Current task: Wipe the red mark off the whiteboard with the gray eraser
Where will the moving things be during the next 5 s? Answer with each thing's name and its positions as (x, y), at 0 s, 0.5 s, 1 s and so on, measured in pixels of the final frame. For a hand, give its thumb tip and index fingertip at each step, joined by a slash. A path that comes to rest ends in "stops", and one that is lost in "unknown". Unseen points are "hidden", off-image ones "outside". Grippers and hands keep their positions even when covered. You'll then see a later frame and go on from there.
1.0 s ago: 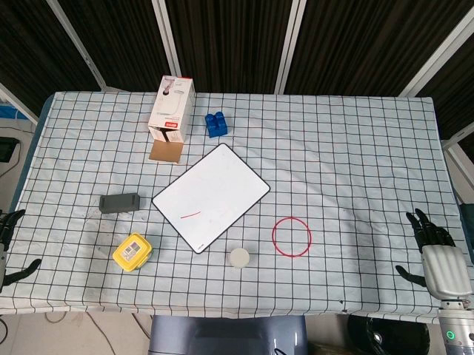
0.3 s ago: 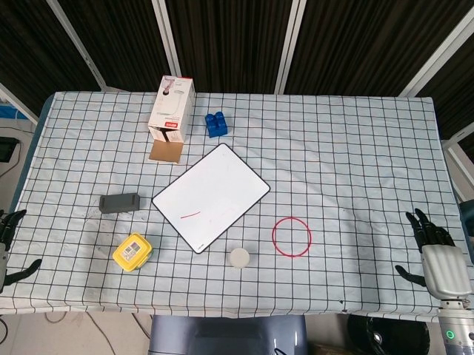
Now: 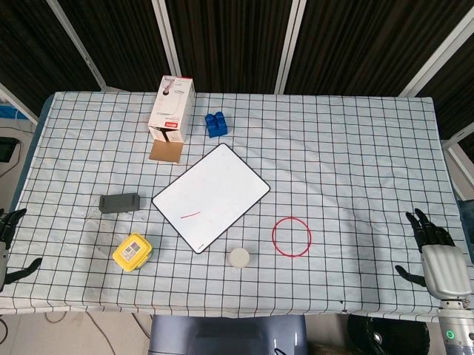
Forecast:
gray eraser: (119, 203) (119, 203) (119, 203) (119, 203) (119, 203) (119, 203) (119, 203) (120, 203) (143, 196) (171, 195) (190, 198)
left robot hand: (41, 259)/(26, 209) (57, 250)/(47, 199) (90, 228)/(90, 178) (110, 209)/(115, 164) (117, 215)/(124, 183) (117, 215)/(123, 190) (116, 214)/(122, 193) (116, 213)/(121, 193) (136, 206)/(144, 186) (164, 206)/(173, 184) (183, 209)/(193, 187)

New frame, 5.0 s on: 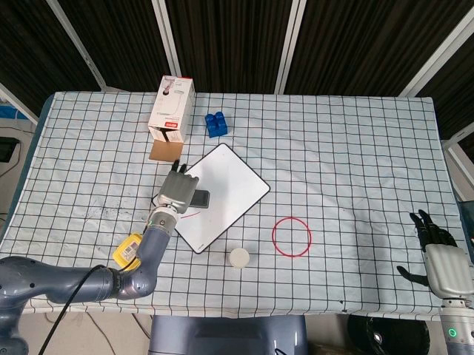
gray eraser: (190, 198) (200, 201) (200, 206) (194, 213) (189, 211) (190, 198) (175, 192) (149, 189) (115, 193) (112, 198) (117, 199)
left robot hand: (183, 209)/(193, 187) (192, 211)/(203, 190) (190, 215)/(203, 196) (183, 221)/(198, 203) (178, 218)/(195, 201) (181, 207)/(194, 187) (166, 202)/(178, 181) (141, 199)/(152, 177) (109, 203)/(117, 183) (107, 208)/(114, 188) (109, 213)/(123, 178)

